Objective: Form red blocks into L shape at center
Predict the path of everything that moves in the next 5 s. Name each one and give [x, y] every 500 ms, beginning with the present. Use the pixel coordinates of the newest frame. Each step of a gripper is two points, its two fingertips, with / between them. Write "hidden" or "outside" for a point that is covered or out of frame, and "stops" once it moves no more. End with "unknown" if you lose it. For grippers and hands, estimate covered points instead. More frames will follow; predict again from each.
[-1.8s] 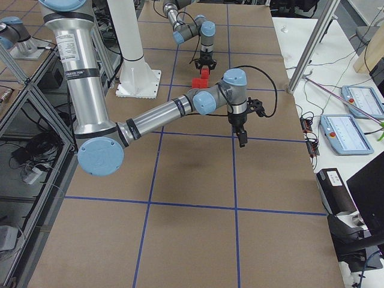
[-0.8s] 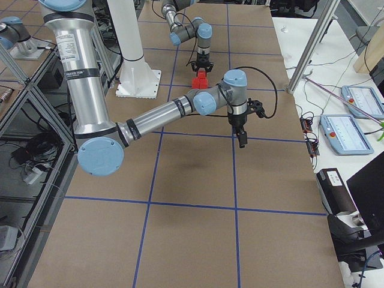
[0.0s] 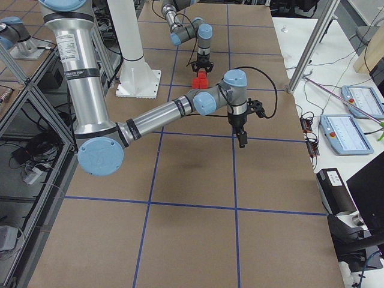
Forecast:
robot's left gripper: [205, 79]/[197, 78] [205, 80]/[197, 79] [205, 80]/[197, 80] [205, 80]/[198, 80] [205, 81]/[198, 81] [206, 81]/[198, 81] [206, 81]/[198, 81] [208, 80]/[196, 80] [209, 78]/[197, 78] [217, 68]/[204, 69] [233, 48]/[222, 53]

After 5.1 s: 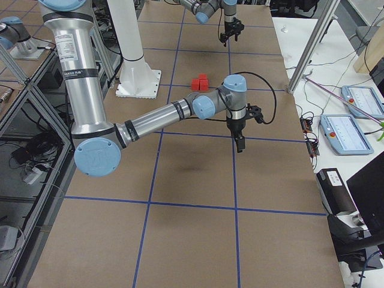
robot's left gripper: [235, 43]/[225, 48] [232, 27]/[226, 33] [225, 13]/[221, 18] outside/[215, 4] outside outside outside stops
robot's right gripper: [234, 138]/[239, 152] [229, 142]/[235, 156] [220, 158]/[227, 175] [201, 181]/[204, 201] [193, 193]/[192, 215] [195, 194]/[194, 216] stops

